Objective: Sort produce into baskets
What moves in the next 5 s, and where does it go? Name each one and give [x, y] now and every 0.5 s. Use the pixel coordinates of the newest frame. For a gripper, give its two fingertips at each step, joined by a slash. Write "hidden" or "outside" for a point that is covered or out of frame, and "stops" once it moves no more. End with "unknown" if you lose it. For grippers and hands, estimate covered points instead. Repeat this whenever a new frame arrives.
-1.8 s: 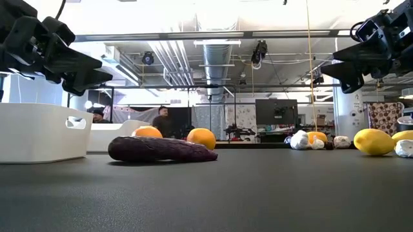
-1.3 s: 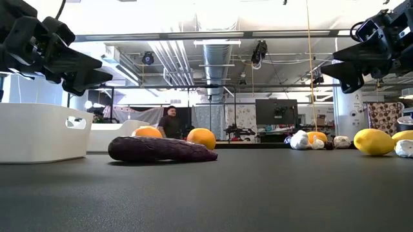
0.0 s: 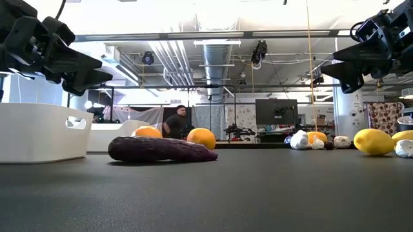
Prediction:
yellow lemon: [374, 142] [374, 142] [374, 142] [374, 142] [374, 142] [374, 142] [374, 142] [323, 142] [259, 141] [218, 141] [213, 142]
left gripper: [102, 64]/[113, 77] [102, 64]/[113, 77] [102, 64]/[113, 77] [109, 57]/[115, 73] [115, 35]/[118, 58] [118, 21]/[120, 42] [122, 6]/[122, 26] [126, 5]/[124, 24] [129, 7]/[126, 25] [135, 21]/[131, 37] [145, 52]/[140, 65]
right gripper: [320, 70]/[333, 55] [320, 70]/[333, 55] [315, 42]/[322, 19] [299, 50]/[305, 39] [307, 87]/[317, 92] [346, 119]/[348, 118] [384, 150]/[380, 143] [333, 154]/[333, 147] [260, 150]/[266, 145] [214, 139]/[225, 137] [210, 117]/[221, 118]

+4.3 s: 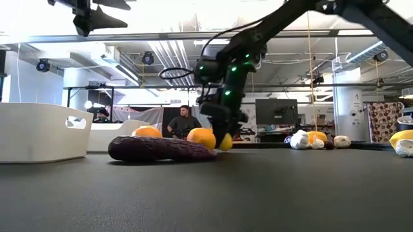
yellow lemon: [221, 141] [215, 141] [210, 142] hidden hidden hidden hidden [181, 105] [141, 102] [112, 117] hidden
left gripper: [131, 8]/[128, 26] [141, 40]/[136, 54] [154, 70]/[149, 81] [180, 96]/[175, 104] [203, 112]/[197, 119] [206, 123]/[202, 128] [205, 143]/[196, 146] [195, 121]/[185, 123] [151, 110]/[137, 109] [120, 120]/[105, 119] [122, 130]/[105, 130]
right gripper: [216, 148]/[226, 144] [212, 126]/[223, 126] [211, 100]/[223, 104] [227, 61]/[240, 67] [242, 38]/[256, 47] [249, 39]/[263, 46] [249, 39]/[263, 46] [235, 39]/[248, 43] [226, 39]/[239, 43] [220, 40]/[233, 47] [221, 31]/[236, 43]

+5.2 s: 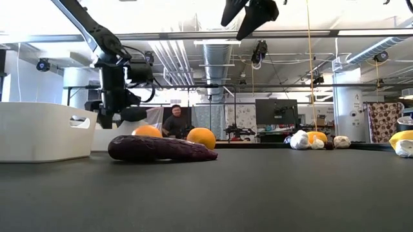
orange: [147, 139] [147, 139] [147, 139] [147, 139] [145, 139] [146, 139] [142, 94] [116, 115] [114, 125] hidden hidden
left gripper: [126, 131]/[106, 132] [141, 97]/[132, 104] [152, 86]/[139, 87] [160, 109]/[132, 107] [160, 137]/[129, 139] [156, 143]/[134, 148] [143, 94]/[143, 99] [114, 116]/[123, 119] [112, 126]/[124, 127] [123, 119]/[134, 121] [162, 87]/[163, 101]
right gripper: [223, 26]/[238, 40] [224, 35]/[238, 46] [224, 40]/[238, 49] [222, 38]/[240, 48] [225, 37]/[242, 49] [226, 37]/[242, 48] [226, 37]/[241, 46] [225, 37]/[240, 46] [224, 37]/[240, 47] [223, 36]/[239, 46] [223, 34]/[241, 46]

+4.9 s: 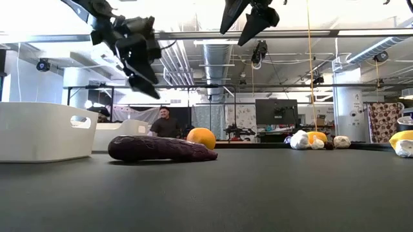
orange: [201, 141] [201, 141] [201, 141] [205, 141] [209, 141] [203, 141] [202, 141] [200, 141] [194, 138] [151, 117] [129, 116]
left gripper: [158, 83]/[159, 99] [177, 101]/[176, 112] [196, 118]/[193, 126] [199, 136]/[205, 136] [201, 141]/[211, 137] [188, 140]/[213, 130] [182, 139]/[215, 128] [184, 149]/[219, 144] [184, 140]/[206, 142] [141, 117]/[160, 122] [119, 114]/[137, 120]
right gripper: [222, 34]/[240, 46] [228, 35]/[245, 47] [234, 36]/[251, 48] [235, 36]/[252, 47] [238, 36]/[254, 47] [244, 40]/[253, 47] [253, 47]/[257, 47] [256, 51]/[261, 48] [275, 61]/[284, 57] [277, 66]/[283, 73] [268, 74]/[277, 84]

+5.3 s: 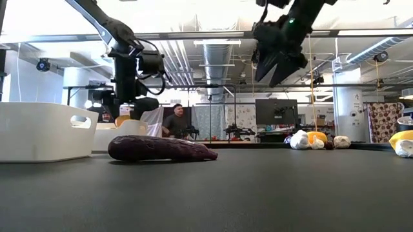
orange-yellow citrus fruit: [316, 140] [316, 140] [319, 139] [322, 139] [325, 140] [327, 140] [327, 140] [327, 140] [324, 137] [318, 130] [303, 113]
large garlic bulb: [300, 140] [300, 140] [302, 140] [303, 140] [303, 140] [303, 140] [303, 140] [303, 140] [297, 141] [287, 141] [280, 141]
left gripper: [117, 122]/[135, 127] [121, 119]/[139, 121] [126, 93]/[142, 88] [130, 75]/[145, 64] [131, 74]/[148, 64] [133, 74]/[150, 64] [132, 73]/[148, 65] [130, 72]/[146, 66] [137, 68]/[151, 60] [152, 60]/[163, 49] [171, 48]/[178, 33]
right gripper: [257, 81]/[271, 87] [286, 105]/[303, 102] [300, 125]/[311, 119] [309, 137]/[317, 130] [310, 136]/[322, 129] [310, 134]/[327, 128] [312, 132]/[331, 127] [314, 130]/[334, 127] [312, 130]/[333, 126] [309, 131]/[327, 126] [294, 120]/[312, 114]

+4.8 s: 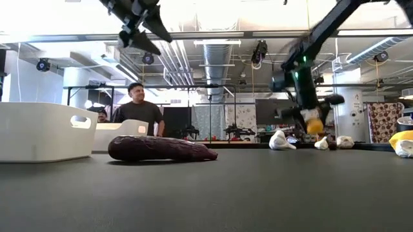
orange-yellow citrus fruit: [314, 126] [279, 87] [230, 122] [217, 131] [205, 141] [205, 141] [205, 141] [206, 141] [206, 104] [134, 97] [116, 117]
left gripper: [161, 54]/[171, 41] [191, 36]/[193, 17] [163, 32]/[159, 8] [156, 56]/[153, 36] [150, 81]/[146, 64] [176, 108]/[176, 95] [201, 134]/[206, 125] [205, 148]/[206, 141] [212, 112]/[203, 106] [141, 104]/[127, 97] [122, 123]/[110, 118]
right gripper: [307, 131]/[323, 126] [269, 96]/[289, 90] [220, 131]/[238, 124] [219, 120]/[234, 117] [217, 109]/[230, 110] [234, 71]/[243, 71] [251, 34]/[257, 31] [252, 26]/[257, 24] [241, 8]/[252, 31] [238, 12]/[251, 34] [238, 11]/[252, 34]

